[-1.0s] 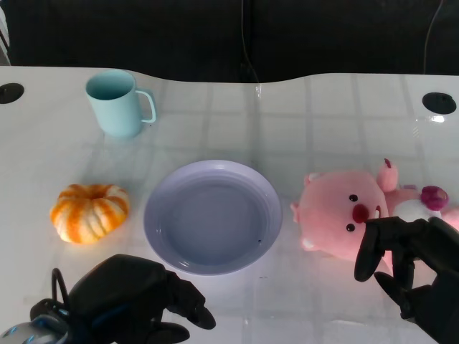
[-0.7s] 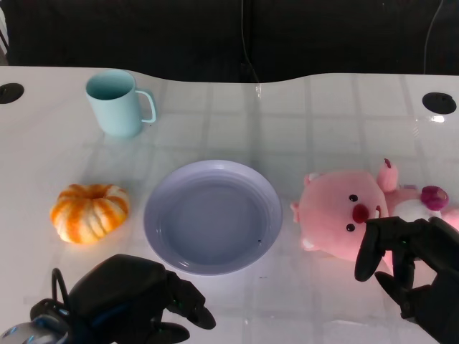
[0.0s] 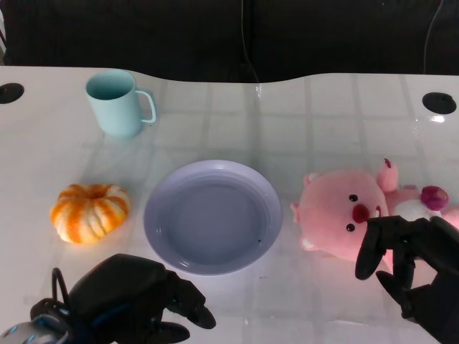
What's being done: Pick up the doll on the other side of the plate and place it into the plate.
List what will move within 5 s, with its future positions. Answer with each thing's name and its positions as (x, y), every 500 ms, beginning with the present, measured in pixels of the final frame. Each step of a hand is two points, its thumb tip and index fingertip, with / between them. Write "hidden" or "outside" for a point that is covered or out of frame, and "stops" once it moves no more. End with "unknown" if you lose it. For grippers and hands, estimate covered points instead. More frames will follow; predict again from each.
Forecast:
pink plush doll: (372, 216) (372, 216) (372, 216) (372, 214) (371, 204) (369, 191) (362, 183) (330, 179) (260, 178) (204, 191) (182, 210)
hand on the left: (188, 335)/(212, 325) (188, 335)/(212, 325) (191, 335)/(216, 326) (194, 336)/(218, 328) (195, 340)/(220, 333) (195, 343)/(220, 338) (194, 343)/(219, 340) (197, 343)/(223, 341) (206, 343)/(233, 343) (212, 343)/(240, 343) (212, 343)/(239, 343)
hand on the right: (377, 273)/(361, 277) (379, 244)/(358, 205) (415, 243)/(414, 163) (405, 236)/(401, 180) (397, 223)/(393, 181) (390, 208)/(389, 172) (388, 203)/(382, 164) (363, 198)/(352, 157) (301, 195)/(284, 152) (254, 200)/(235, 155) (246, 203)/(226, 158)

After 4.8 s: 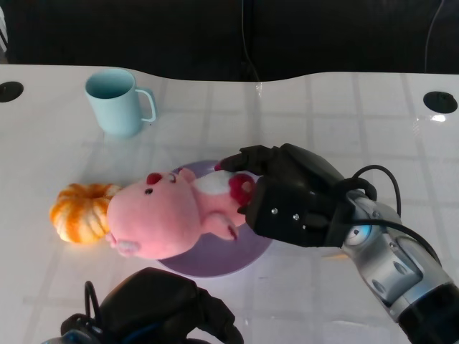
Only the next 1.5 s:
pink plush doll: (182, 212) (182, 208) (182, 202) (183, 197)
hand on the left: (213, 343)/(240, 343) (212, 343)/(237, 340) (204, 343)/(229, 337) (197, 341)/(221, 334)
hand on the right: (240, 210)/(221, 165) (257, 193)/(234, 147) (313, 230)/(290, 207) (369, 266)/(347, 266)

